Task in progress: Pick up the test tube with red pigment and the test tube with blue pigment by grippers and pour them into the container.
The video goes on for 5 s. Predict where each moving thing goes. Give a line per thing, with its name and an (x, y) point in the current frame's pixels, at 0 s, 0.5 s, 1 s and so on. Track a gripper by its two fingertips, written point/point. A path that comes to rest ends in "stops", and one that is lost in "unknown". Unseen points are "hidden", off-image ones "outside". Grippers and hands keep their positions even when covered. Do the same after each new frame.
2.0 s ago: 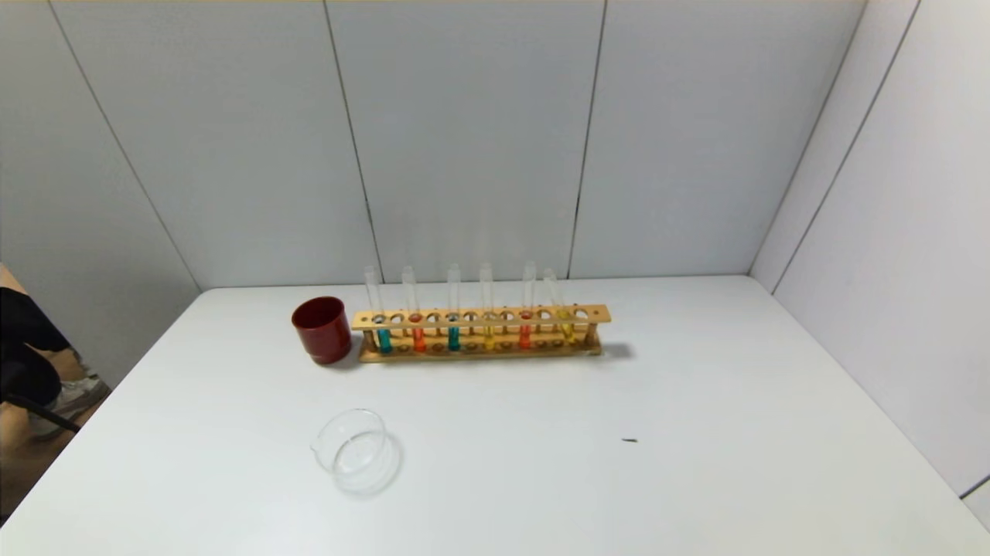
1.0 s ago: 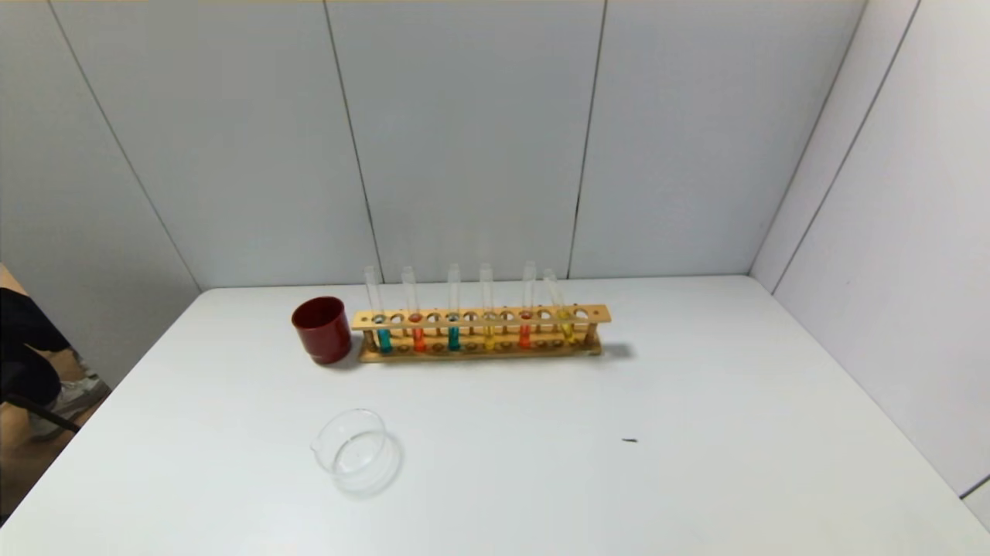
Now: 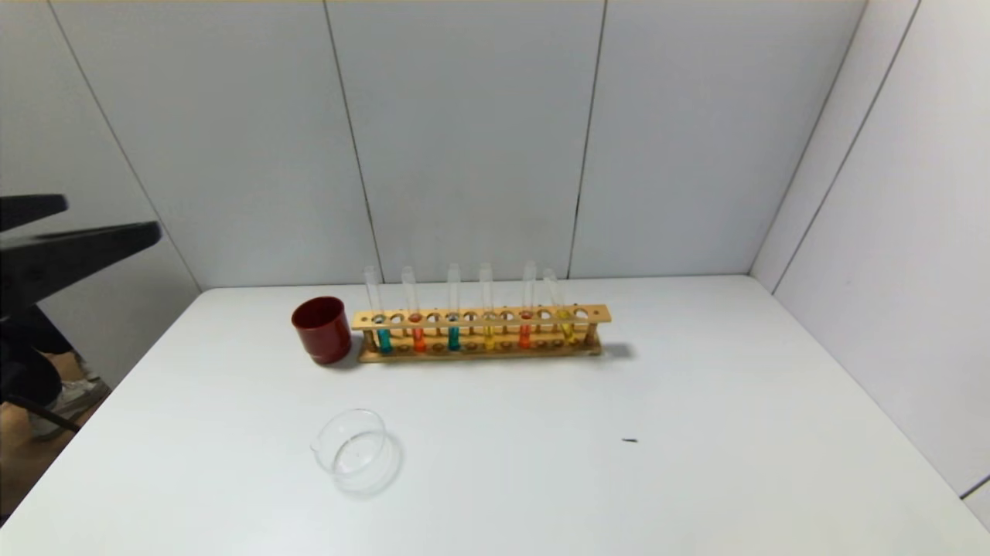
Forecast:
test tube with blue pigment: (377, 309) (377, 309) (377, 309) (377, 309) (377, 309) (377, 309) (375, 300) (353, 281) (325, 259) (296, 238) (288, 275)
robot's left gripper: (83, 211)/(163, 230) (257, 231)/(315, 234) (315, 262)/(368, 267) (340, 280)/(390, 286) (350, 287)/(396, 292) (373, 289)/(386, 291) (375, 282)/(383, 283) (357, 234)/(366, 235) (334, 189)/(344, 190) (297, 208)/(308, 211) (292, 247)/(303, 253)

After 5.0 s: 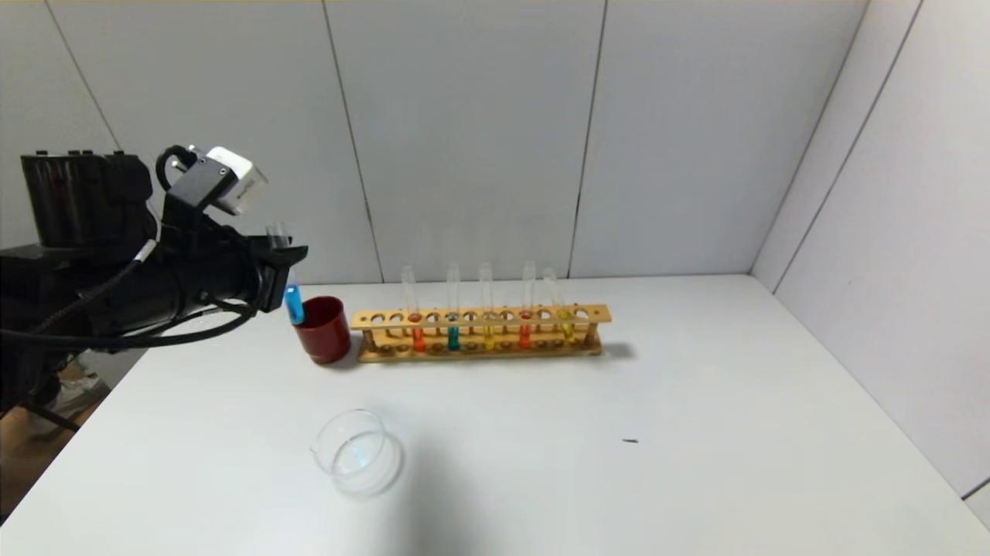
test tube with blue pigment: (288, 275) (298, 259) (292, 283) (285, 300) (284, 328) (281, 321) (277, 312) (293, 309) (307, 319) (322, 324) (328, 329)
robot's left gripper: (292, 247)/(303, 253) (302, 239)/(313, 246) (301, 269)/(310, 279) (299, 294)/(307, 305) (297, 320)/(302, 331) (297, 321)/(301, 333) (295, 316)/(298, 328) (312, 314)/(314, 325) (325, 327)/(327, 338) (343, 331)/(343, 342) (344, 335)/(344, 345)

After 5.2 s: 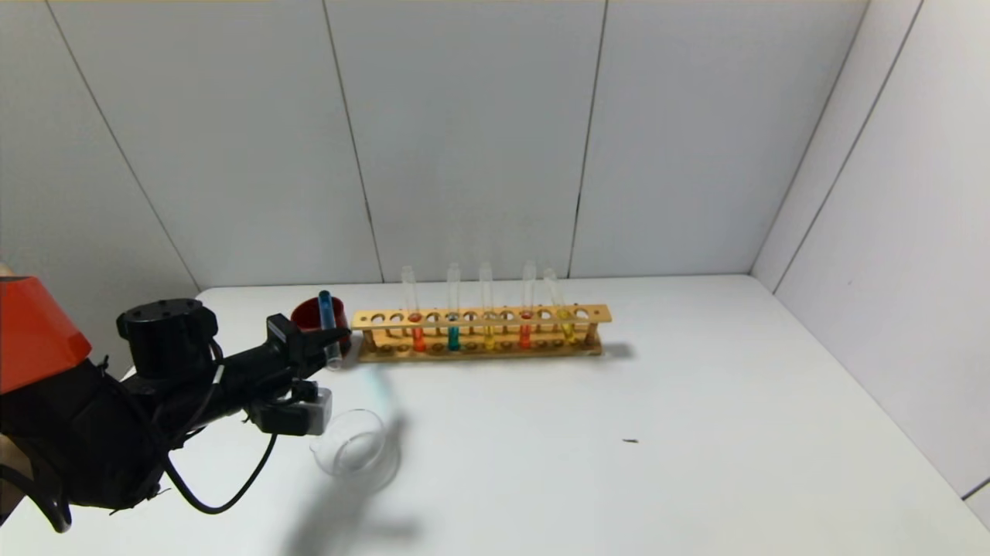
test tube with blue pigment: (329, 330) (330, 331) (331, 332) (331, 332) (330, 329) (328, 324) (324, 321) (322, 315) (322, 303) (323, 293) (295, 265)
robot's left gripper: (347, 339)/(347, 348) (350, 346)/(349, 355) (349, 344)/(347, 353) (349, 345)/(348, 353) (349, 343)/(347, 351) (347, 335)/(345, 344) (343, 339)/(342, 347) (340, 325)/(338, 332) (339, 315)/(337, 321) (345, 316)/(342, 321) (329, 295)/(328, 302)

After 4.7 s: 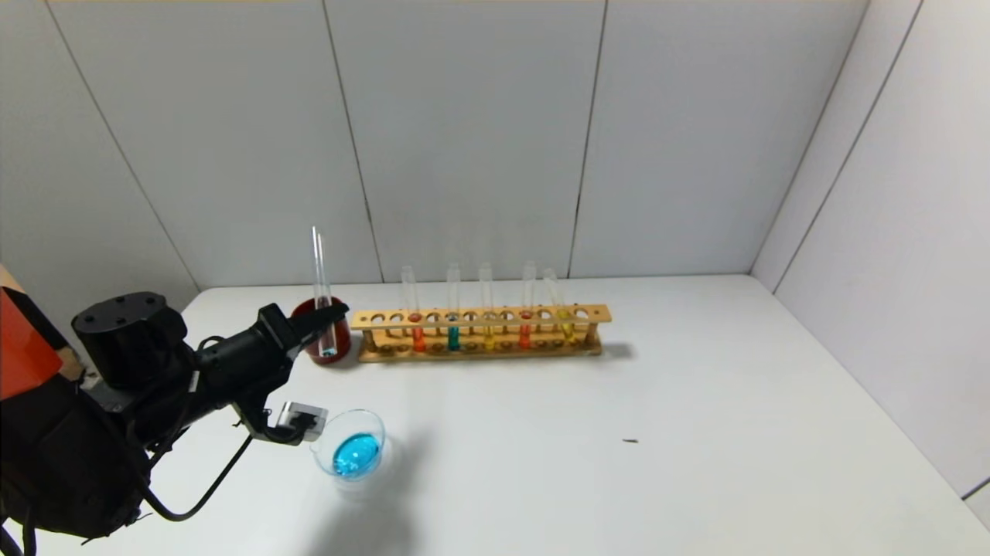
test tube with blue pigment: (322, 292) (273, 241) hidden (285, 258) (291, 270) (304, 282) hidden hidden hidden (331, 321) (331, 321)
robot's left gripper: (343, 315)/(341, 321) (300, 252)/(303, 262) (257, 178)/(269, 185) (279, 232)/(291, 233) (285, 247)/(297, 247) (301, 258)/(311, 258) (316, 269)/(325, 269) (319, 278)/(332, 278) (301, 278)/(350, 279) (277, 247)/(342, 250) (275, 237)/(351, 250)

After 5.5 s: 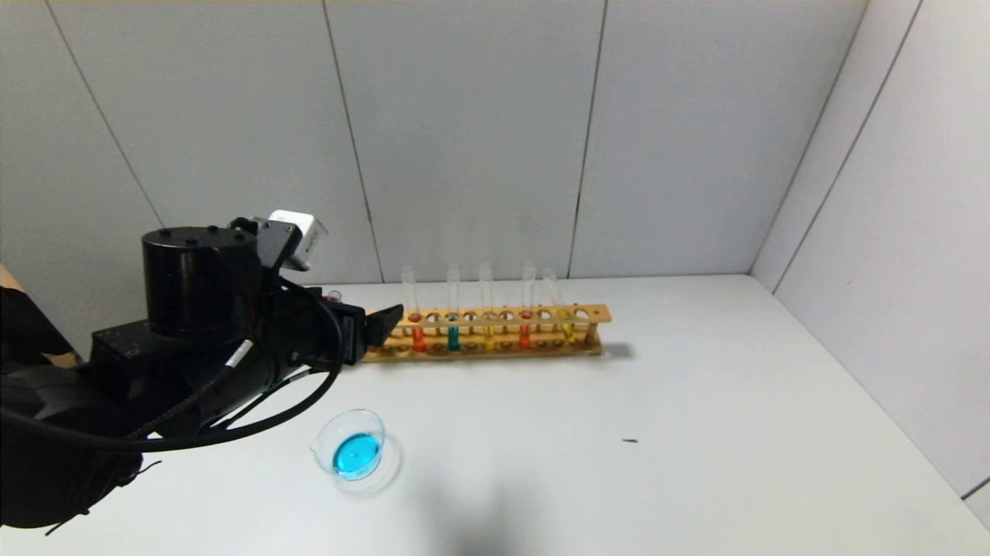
test tube with red pigment: (415, 309) (415, 309) (415, 309) (414, 306) (414, 302) (411, 295) (387, 255) (361, 220) (322, 247) (293, 280) (287, 292)
robot's left gripper: (327, 300)/(400, 313) (358, 277)/(423, 281) (370, 281)/(430, 284) (393, 284)/(420, 285) (405, 287)/(414, 287) (407, 266)/(416, 267) (403, 201)/(414, 204) (353, 199)/(365, 204) (319, 236)/(331, 245) (300, 275)/(310, 286) (298, 292)/(304, 304)

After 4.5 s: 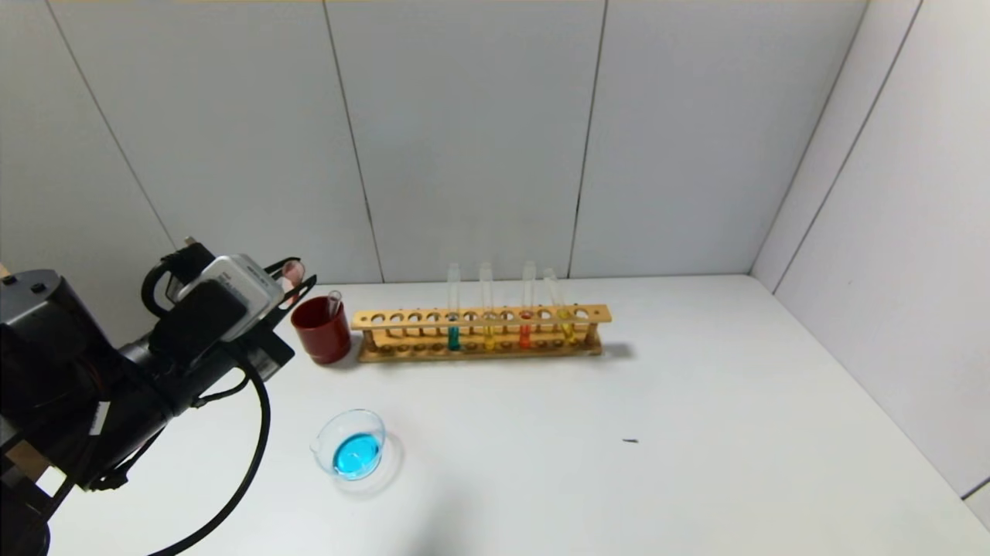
test tube with red pigment: (294, 280) (285, 291) (303, 311) (312, 340) (313, 357) (320, 362) stops
robot's left gripper: (300, 275)/(311, 285) (297, 290)/(303, 302) (317, 314)/(320, 325) (328, 349)/(330, 360) (329, 366)/(330, 376) (335, 375)/(334, 385) (341, 380)/(339, 390) (341, 384)/(339, 393) (342, 385)/(339, 393) (341, 388)/(338, 396) (341, 380)/(338, 387)

